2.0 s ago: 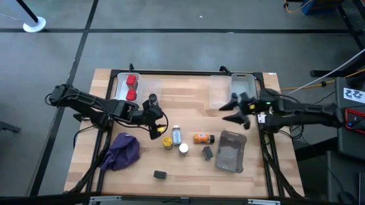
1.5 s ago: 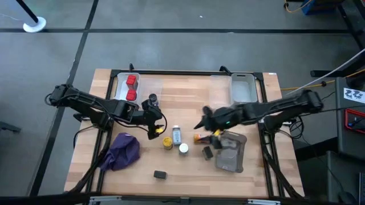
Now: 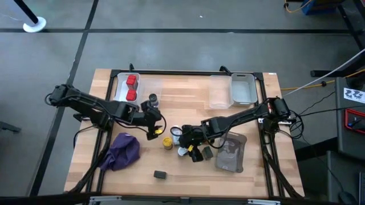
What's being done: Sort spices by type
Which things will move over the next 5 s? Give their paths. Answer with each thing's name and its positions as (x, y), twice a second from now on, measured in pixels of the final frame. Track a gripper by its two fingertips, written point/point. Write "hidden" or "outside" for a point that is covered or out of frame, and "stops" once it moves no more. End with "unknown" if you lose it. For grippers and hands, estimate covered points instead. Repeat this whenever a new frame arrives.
white-capped round spice jar: (184, 150) (182, 149) (181, 149) (181, 149) (181, 149) (181, 149) (181, 149) (181, 149) (181, 150) (185, 146) (191, 138)
robot's right gripper: (184, 154)/(181, 145) (182, 151)/(180, 141) (180, 151)/(180, 141) (179, 149)/(181, 139) (179, 150)/(182, 140) (178, 150)/(181, 140) (177, 151)/(179, 141) (177, 151)/(180, 141) (178, 153)/(181, 144) (178, 153)/(180, 145) (187, 143)/(190, 135)

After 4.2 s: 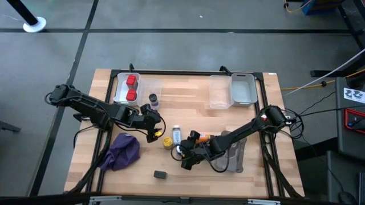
white-capped round spice jar: (181, 151) (187, 143) (196, 130) (205, 113) hidden hidden hidden (217, 86) stops
robot's left gripper: (159, 118)/(162, 129) (160, 119)/(163, 129) (161, 119)/(164, 129) (167, 119)/(169, 130) (169, 119)/(171, 130) stops
robot's right gripper: (178, 153)/(181, 144) (179, 152)/(182, 144) (194, 132)/(197, 124) (210, 102)/(216, 96) (217, 86)/(222, 80) (219, 79)/(225, 74) (214, 81)/(220, 78) (215, 84)/(221, 80) (214, 84)/(220, 80) (215, 83)/(222, 79) (209, 82)/(215, 76)

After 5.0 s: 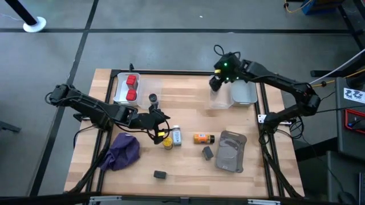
yellow-capped spice jar: (168, 143) (168, 143) (168, 143) (168, 143) (168, 143) (168, 143) (168, 143) (168, 143) (168, 143) (171, 141) (174, 139)
robot's left gripper: (170, 119)/(172, 129) (170, 119)/(172, 129) (170, 119)/(172, 130) (170, 121)/(171, 133) (169, 122)/(170, 133) (167, 124)/(168, 136) (164, 127)/(165, 139) (158, 130)/(159, 140) (164, 132)/(166, 142) (167, 133)/(168, 144) (163, 129)/(164, 140)
robot's right gripper: (209, 82)/(215, 76) (195, 112)/(198, 104) (187, 139)/(188, 128) (172, 146)/(173, 136) (169, 146)/(170, 136) (168, 145)/(170, 135) (169, 146)/(171, 136) (170, 146)/(171, 137) stops

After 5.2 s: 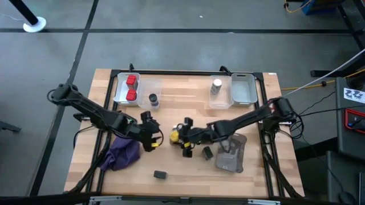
yellow-capped spice jar: (175, 138) (203, 106) (229, 84) hidden hidden hidden (239, 85) stops
robot's left gripper: (160, 125)/(162, 136) (159, 122)/(161, 133) (159, 122)/(161, 133) (159, 122)/(161, 133) (159, 122)/(161, 133) (159, 122)/(161, 133) (159, 122)/(161, 133) (159, 122)/(161, 133) (156, 113)/(158, 125) (153, 111)/(155, 123) (154, 115)/(156, 126)
robot's right gripper: (173, 142)/(174, 134) (201, 107)/(205, 100) (233, 83)/(240, 78) (241, 80)/(248, 78) (236, 81)/(242, 80) (235, 83)/(242, 82) (235, 87)/(245, 85) (240, 92)/(251, 89) (234, 94)/(243, 92) (208, 104)/(214, 100) (186, 122)/(191, 116)

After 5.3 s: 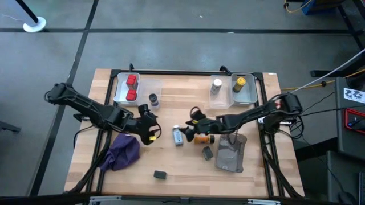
white-capped spice bottle with blue label: (177, 136) (178, 136) (178, 136) (180, 136) (181, 135) (179, 133) hidden hidden hidden (210, 107) (197, 108)
robot's left gripper: (158, 117)/(160, 128) (161, 122)/(163, 132) (161, 123)/(162, 133) (160, 123)/(161, 134) (154, 120)/(155, 131) (149, 115)/(151, 126) (148, 112)/(150, 123) (148, 111)/(150, 122) (149, 111)/(152, 121) (172, 109)/(176, 119) (188, 116)/(193, 126)
robot's right gripper: (179, 129)/(186, 123) (171, 131)/(180, 125) (172, 130)/(182, 125) (172, 132)/(182, 127) (173, 132)/(178, 128) (164, 130)/(169, 124) (178, 118)/(183, 111) (195, 110)/(200, 103) (225, 97)/(233, 93) (201, 103)/(206, 99) (190, 101)/(195, 96)

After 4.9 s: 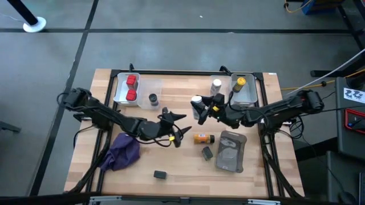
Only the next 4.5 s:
white-capped spice bottle with blue label: (197, 108) (194, 108) (193, 107) (189, 108) (188, 107) (187, 107) (186, 109) (187, 109) (201, 102) (218, 94)
robot's left gripper: (186, 116)/(191, 126) (187, 112)/(193, 121) (187, 109)/(193, 118) (187, 108)/(193, 116) (187, 108)/(192, 115) (186, 108)/(191, 115) (184, 108)/(189, 115) (184, 109)/(189, 117) (182, 108)/(187, 117) (173, 102)/(179, 111)
robot's right gripper: (192, 101)/(196, 96) (189, 102)/(193, 97) (188, 100)/(192, 96) (185, 101)/(189, 96) (184, 101)/(188, 96) (182, 104)/(187, 99) (181, 107)/(186, 101) (182, 105)/(187, 100) (193, 97)/(199, 92) (216, 86)/(224, 82)

